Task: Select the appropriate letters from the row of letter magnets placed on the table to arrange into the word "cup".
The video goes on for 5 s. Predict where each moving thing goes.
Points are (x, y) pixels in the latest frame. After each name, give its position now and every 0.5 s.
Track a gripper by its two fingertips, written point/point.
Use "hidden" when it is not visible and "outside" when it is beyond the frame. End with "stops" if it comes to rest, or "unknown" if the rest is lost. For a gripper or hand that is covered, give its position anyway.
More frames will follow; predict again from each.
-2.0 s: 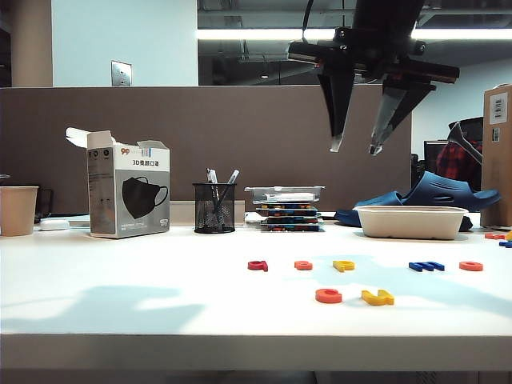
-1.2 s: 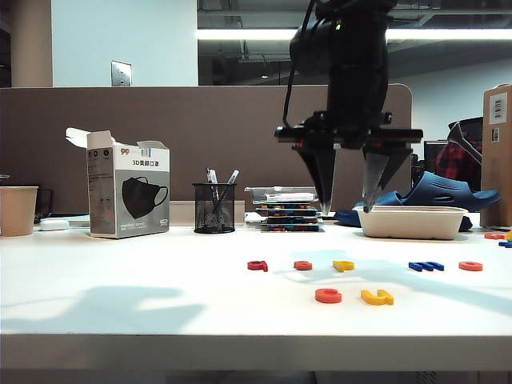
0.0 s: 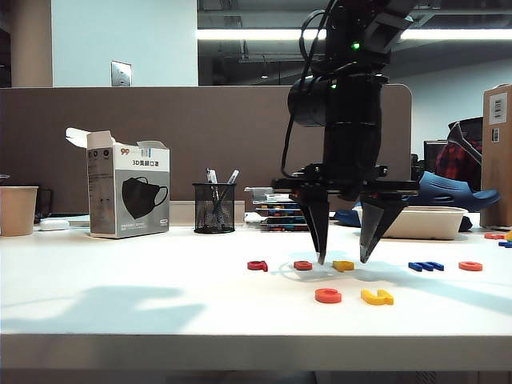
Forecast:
robot's right gripper: (321, 260)/(361, 259) (327, 259)/(368, 258) (322, 263)/(363, 264) (323, 264)/(362, 265) (327, 265)/(358, 265) (323, 265)/(355, 265) (325, 265)/(354, 266) (329, 265)/(350, 266) stops

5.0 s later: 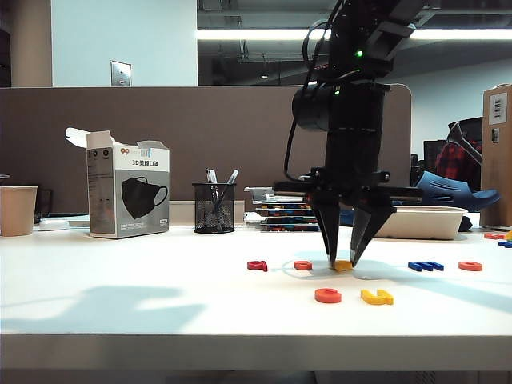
yellow letter p magnet: (342, 266) (350, 214) (386, 207) (421, 199) (443, 234) (435, 269) (418, 285) (419, 294) stops
robot's right gripper: (331, 263)/(349, 263) (340, 211)/(357, 213) (379, 145)/(397, 147) (418, 163)/(439, 165) (432, 239)/(455, 241) (419, 253)/(441, 255) (405, 287)/(428, 289) (405, 290)/(428, 293) (409, 292)/(433, 295) (409, 293)/(434, 295) (405, 292)/(438, 296)

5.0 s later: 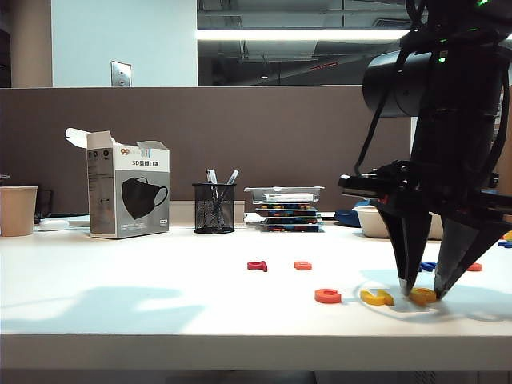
robot's right gripper: (406, 293)/(438, 296) (398, 291)/(439, 296) (398, 291)/(439, 296) (385, 270)/(427, 275) (365, 214)/(380, 216) (413, 136)/(414, 136) outside outside stops

